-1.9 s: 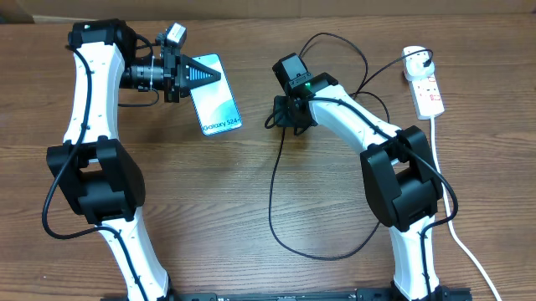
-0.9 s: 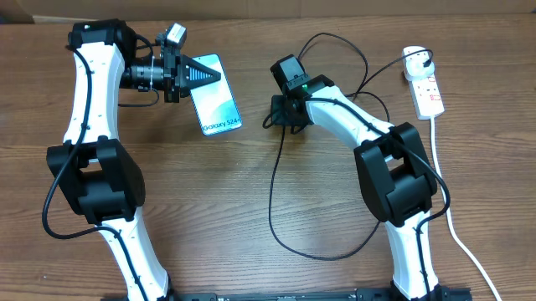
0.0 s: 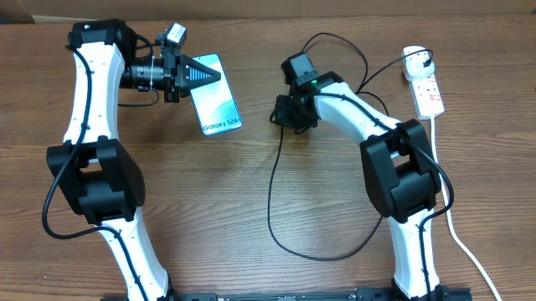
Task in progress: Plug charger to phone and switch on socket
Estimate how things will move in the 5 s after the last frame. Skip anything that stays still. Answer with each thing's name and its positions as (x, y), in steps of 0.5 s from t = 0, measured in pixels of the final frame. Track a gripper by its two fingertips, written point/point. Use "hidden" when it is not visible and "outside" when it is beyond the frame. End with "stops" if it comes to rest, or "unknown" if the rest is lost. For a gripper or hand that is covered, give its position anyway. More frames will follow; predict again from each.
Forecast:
black charger cable plug: (282, 119) (293, 109) (289, 110) (290, 111) (282, 131) (281, 135) (281, 136) stops
robot's right gripper: (285, 122)/(285, 122) (295, 114)/(295, 114) (291, 118)/(291, 118) (292, 123)/(292, 123) (284, 135)/(284, 135) (282, 135)/(286, 135) (282, 134)/(290, 135) (279, 138)/(286, 138) (279, 138)/(285, 138) stops

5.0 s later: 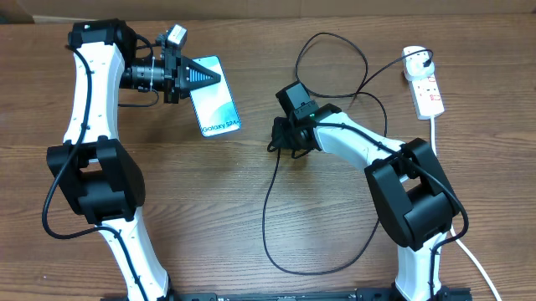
Galaxy S24+ phone: (214, 96) (214, 96) (214, 95) (214, 94) (214, 92) (216, 89) (221, 84) (226, 77) (229, 71) stops
black charger cable plug: (280, 140) (276, 144) (273, 148) (269, 153) (265, 158) (269, 159) (283, 152) (274, 140) (259, 130) (248, 129) (243, 124)
robot's left gripper: (218, 79)/(218, 78) (218, 78)/(218, 78) (218, 78)/(218, 77) (218, 77)/(218, 77) (217, 75)/(218, 75) (218, 73)/(218, 73) (223, 67)/(223, 67) (234, 54)/(234, 53) stops
robot's right gripper: (282, 140)/(282, 140) (277, 138)/(277, 138) (273, 149)/(273, 149) (269, 161)/(269, 161) (266, 165)/(266, 165) (273, 160)/(273, 160) (294, 151)/(294, 151) (273, 148)/(273, 148) (259, 135)/(259, 135) (250, 131)/(250, 131) (246, 127)/(246, 127)

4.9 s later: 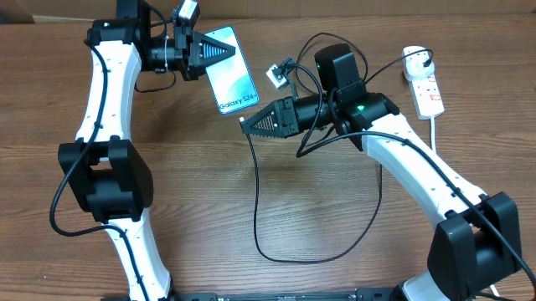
robot's right gripper: (247, 128)/(247, 128) (245, 125)/(245, 125) (243, 126)/(243, 126) (243, 127)/(243, 127) (250, 120)/(250, 120) (250, 120)/(250, 120) (246, 124)/(246, 124) (246, 123)/(246, 123) (252, 118)/(252, 118) stops

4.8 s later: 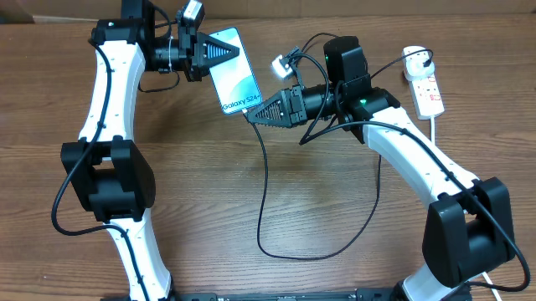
black charger cable plug: (247, 115) (245, 115) (244, 114) (243, 114) (242, 115) (241, 116) (241, 119) (241, 121) (242, 122) (247, 124) (251, 126)
robot's left gripper: (238, 52)/(238, 52) (236, 53)/(236, 53) (234, 53)/(234, 53) (233, 55)/(233, 55) (232, 56)/(232, 56) (232, 56)/(232, 56) (232, 60)/(232, 60) (231, 62)/(231, 62) (231, 65)/(231, 65) (233, 69)/(233, 69) (244, 75)/(244, 75)
robot's right gripper: (252, 117)/(252, 117) (250, 113)/(250, 113) (247, 112)/(247, 112) (246, 111)/(246, 111) (245, 113)/(245, 113) (245, 112)/(245, 112) (245, 116)/(245, 116) (244, 118)/(244, 118) (245, 119)/(245, 119) (244, 115)/(244, 115) (244, 105)/(246, 107)

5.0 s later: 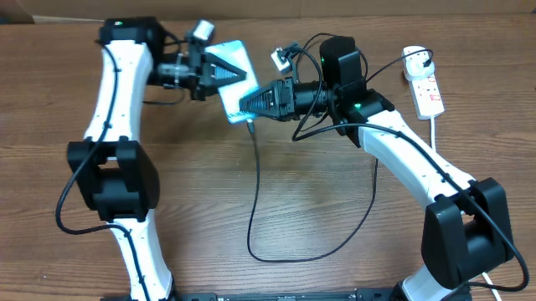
Galaxy S24+ phone: (236, 82) (234, 89) (233, 96) (228, 99) (227, 95) (231, 87) (224, 79) (210, 72) (205, 69) stops
black charger cable plug: (251, 126) (246, 133) (240, 140) (235, 143) (236, 140) (244, 134) (247, 133) (246, 134) (247, 138) (248, 142) (246, 143)
robot's left gripper: (244, 75)/(244, 75) (251, 81)/(251, 81) (243, 90)/(243, 90) (232, 98)/(233, 97) (239, 89)/(239, 88) (239, 80)/(239, 80) (239, 78)/(239, 78) (219, 67)/(219, 67) (206, 61)/(206, 61) stops
robot's right gripper: (244, 105)/(246, 107) (251, 95)/(256, 98) (280, 92)/(287, 98) (287, 109)/(298, 114) (276, 119)/(287, 123) (262, 131)/(272, 133) (249, 139)/(257, 140) (252, 137)/(269, 137) (243, 133)/(262, 132) (241, 137)/(256, 135) (239, 140)/(251, 139)

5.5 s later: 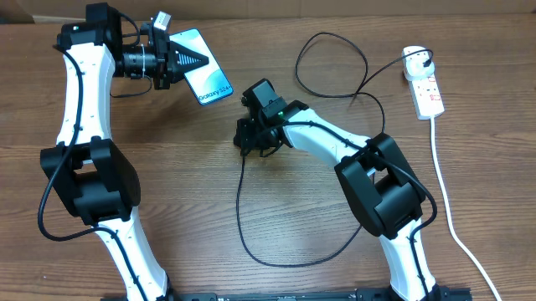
Galaxy S24+ phone: (201, 67) (201, 65) (201, 63) (203, 60) (214, 64) (214, 69) stops
black charger cable plug: (244, 143) (244, 131) (243, 122) (236, 120) (229, 117) (232, 114) (233, 115) (234, 115) (231, 118) (222, 125) (214, 130)
robot's left gripper: (206, 61)/(206, 61) (206, 62)/(206, 62) (207, 58)/(207, 58) (209, 53)/(209, 53) (220, 57)/(220, 57) (221, 62)/(221, 62) stops
robot's right gripper: (239, 142)/(245, 142) (244, 144)/(244, 144) (246, 129)/(246, 129) (236, 130)/(236, 130) (233, 129)/(233, 129) (236, 125)/(236, 125) (235, 125)/(235, 125) (241, 120)/(241, 120) (243, 118)/(243, 118) (241, 114)/(241, 114) (238, 116)/(238, 116)

